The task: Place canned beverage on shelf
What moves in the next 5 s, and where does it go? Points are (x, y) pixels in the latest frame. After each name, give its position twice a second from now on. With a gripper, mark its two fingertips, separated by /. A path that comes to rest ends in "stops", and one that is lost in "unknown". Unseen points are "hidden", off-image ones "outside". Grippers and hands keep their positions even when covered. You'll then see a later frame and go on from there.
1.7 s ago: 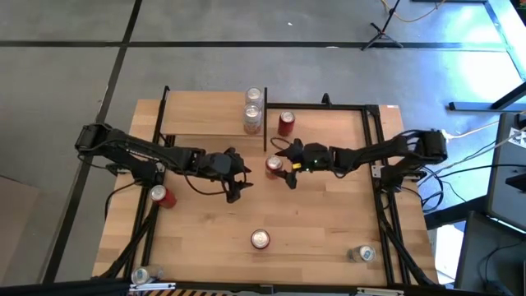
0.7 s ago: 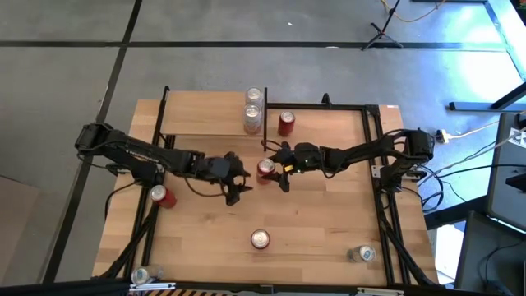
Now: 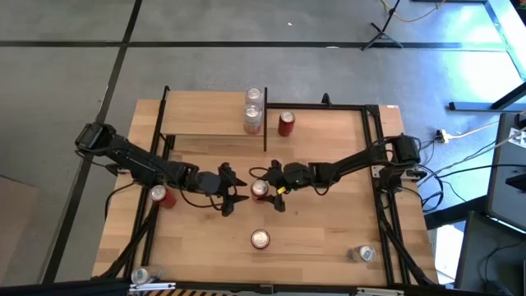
red Coca-Cola can: (260, 191) (260, 190) (261, 189) (261, 189) (261, 189) (261, 189) (254, 171) (233, 132) (221, 104) (228, 103) (233, 105)
robot's left gripper: (248, 186)/(249, 197) (249, 180)/(251, 191) (252, 175)/(255, 186) (254, 181)/(254, 198) (257, 181)/(257, 199) (263, 182)/(264, 198) (255, 167)/(258, 181) (218, 109)/(230, 118) (219, 95)/(230, 103) (226, 94)/(236, 101) (229, 97)/(240, 105)
robot's right gripper: (257, 198)/(256, 181) (257, 199)/(257, 180) (257, 199)/(257, 180) (258, 199)/(257, 180) (261, 199)/(261, 180) (262, 200)/(261, 181) (278, 187)/(278, 166) (287, 158)/(289, 137) (288, 148)/(292, 129) stops

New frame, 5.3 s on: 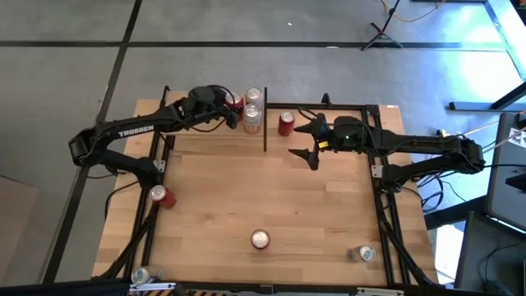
robot's left gripper: (231, 100)/(242, 108) (225, 95)/(240, 106) (216, 113)/(225, 127) (213, 152)/(216, 168) (223, 179)/(222, 200) (241, 196)/(244, 218) (249, 219)/(253, 240) (247, 226)/(250, 248) (259, 221)/(262, 244) (263, 227)/(265, 251) (263, 229)/(266, 249)
robot's right gripper: (289, 149)/(294, 130) (289, 149)/(294, 130) (289, 153)/(292, 134) (289, 173)/(289, 156) (285, 215)/(286, 198) (285, 244)/(285, 224) (272, 246)/(272, 227) (274, 241)/(275, 222) (277, 244)/(278, 224) stops

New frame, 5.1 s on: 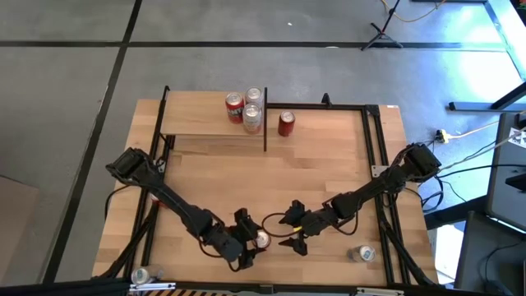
red Coca-Cola can: (262, 239) (248, 209) (228, 147) (227, 123) (233, 122) stops
robot's left gripper: (263, 229)/(266, 248) (248, 197)/(253, 213) (228, 136)/(234, 150) (227, 113)/(231, 126) (233, 111)/(237, 123) (233, 108)/(237, 121) (234, 99)/(238, 115) (224, 97)/(227, 114) (218, 124)/(220, 140) (220, 127)/(224, 143) (218, 123)/(225, 136)
robot's right gripper: (279, 243)/(279, 223) (281, 232)/(281, 212) (277, 192)/(281, 175) (275, 169)/(283, 156) (277, 166)/(286, 153) (277, 166)/(286, 153) (277, 166)/(286, 153) (277, 165)/(286, 153) (283, 144)/(293, 133) (296, 118)/(307, 106) (289, 120)/(298, 106)

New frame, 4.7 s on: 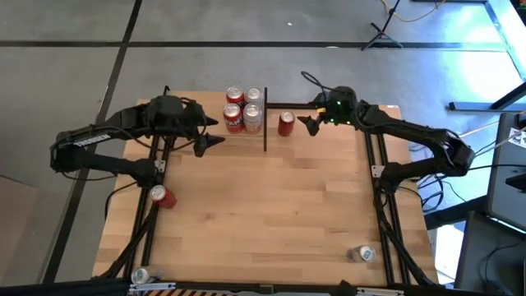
dark red soda can: (286, 123) (286, 123) (284, 134) (282, 144) (277, 162) (260, 180) (258, 184) stops
robot's left gripper: (219, 123)/(225, 138) (219, 122)/(226, 135) (219, 122)/(226, 134) (220, 122)/(226, 135) (220, 130)/(224, 144) (223, 139)/(225, 154) (224, 143)/(228, 159) (241, 156)/(241, 174) (257, 164)/(258, 182) (260, 173)/(261, 191) (260, 176)/(262, 189)
robot's right gripper: (298, 117)/(308, 104) (286, 120)/(294, 107) (282, 122)/(291, 109) (285, 124)/(291, 115) (275, 163)/(277, 151) (259, 185)/(260, 172) (254, 190)/(255, 171) (275, 181)/(276, 160) (299, 175)/(303, 154) stops

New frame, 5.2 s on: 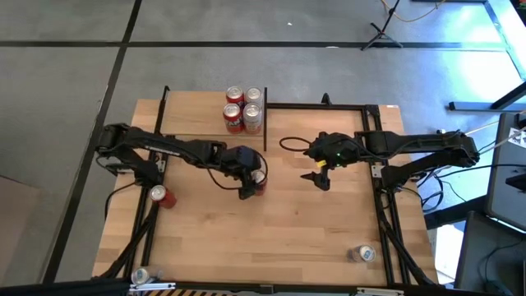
dark red soda can: (258, 183) (231, 146) (205, 113) (209, 110) (213, 106) stops
robot's left gripper: (259, 173)/(262, 186) (226, 133)/(234, 145) (198, 102)/(211, 109) (203, 94)/(214, 102) (211, 95)/(221, 102) (210, 94)/(222, 103) (201, 85)/(214, 97) (194, 111)/(205, 124) (185, 144)/(197, 158) (170, 172)/(183, 185) (159, 181)/(171, 196)
robot's right gripper: (301, 176)/(304, 155) (300, 173)/(303, 151) (297, 168)/(301, 145) stops

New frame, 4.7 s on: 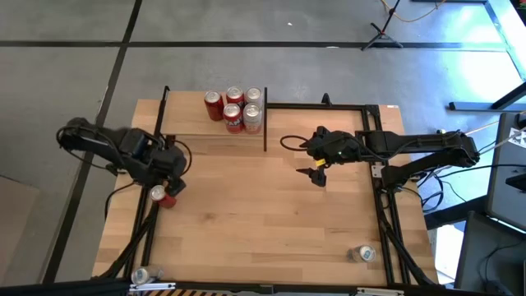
crimson soda can: (163, 197) (163, 197) (165, 196) (173, 196) (182, 195) (205, 183) (228, 160) (239, 153) (246, 150) stops
robot's left gripper: (165, 177)/(179, 191) (156, 182)/(167, 197) (153, 187)/(162, 204) (155, 192)/(161, 203) (168, 190)/(174, 200) (190, 176)/(195, 187) (212, 150)/(216, 163) (226, 144)/(229, 157) (230, 142)/(234, 154) (233, 140)/(237, 152) (234, 138)/(238, 150)
robot's right gripper: (296, 170)/(300, 147) (296, 170)/(300, 147) (296, 170)/(299, 148) (295, 170)/(298, 148) (294, 170)/(298, 148) (288, 163)/(290, 148) (275, 155)/(275, 154) (265, 147)/(265, 147) (264, 147)/(264, 147) (261, 151)/(261, 151) (259, 153)/(259, 153)

